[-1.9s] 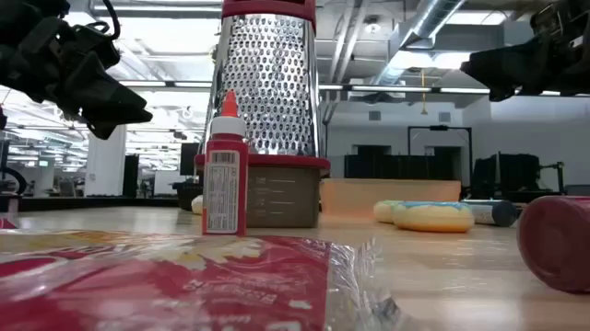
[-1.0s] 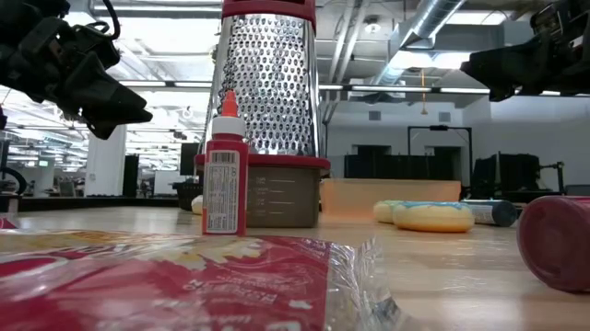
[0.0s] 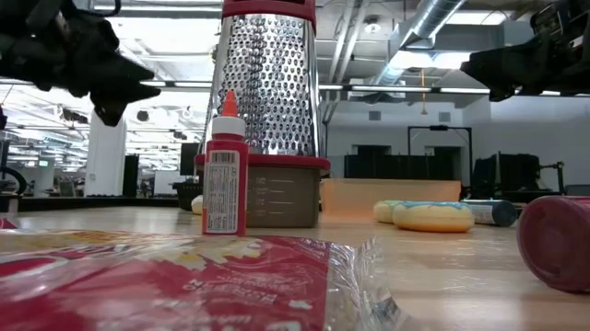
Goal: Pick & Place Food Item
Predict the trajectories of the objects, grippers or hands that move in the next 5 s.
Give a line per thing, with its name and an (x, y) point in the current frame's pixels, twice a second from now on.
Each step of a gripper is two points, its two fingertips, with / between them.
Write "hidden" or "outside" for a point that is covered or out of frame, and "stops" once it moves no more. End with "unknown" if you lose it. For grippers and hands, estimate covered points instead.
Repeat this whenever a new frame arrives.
white tube with dark cap: (478, 212) (478, 212) (478, 212) (478, 212) (478, 212) (478, 212) (478, 212) (478, 212) (479, 212) (479, 198) (476, 67)
robot's left gripper: (161, 90)/(156, 75) (166, 26)/(159, 3) outside outside outside outside outside outside outside outside outside
robot's right gripper: (469, 61)/(460, 68) (469, 61)/(460, 68) (474, 26)/(464, 41) (481, 0)/(472, 18) outside/(464, 3) (485, 76)/(496, 85) (486, 149)/(515, 155) (486, 191)/(519, 196) (485, 224)/(517, 224) (481, 214)/(495, 215) (474, 68)/(486, 86)

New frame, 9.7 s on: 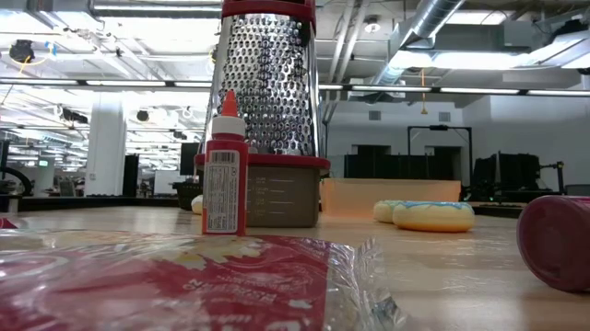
robot's left gripper: outside outside outside outside outside outside outside outside outside (3, 92)/outside outside

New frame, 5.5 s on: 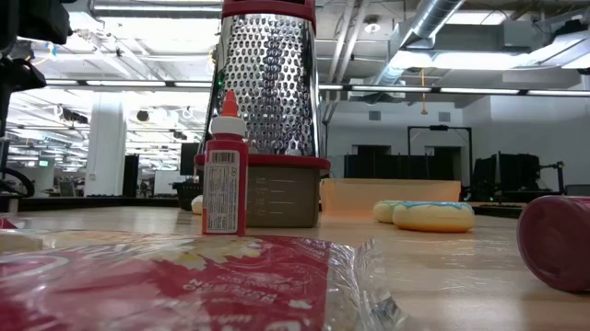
robot's left gripper: outside (10, 74)/outside outside outside stops

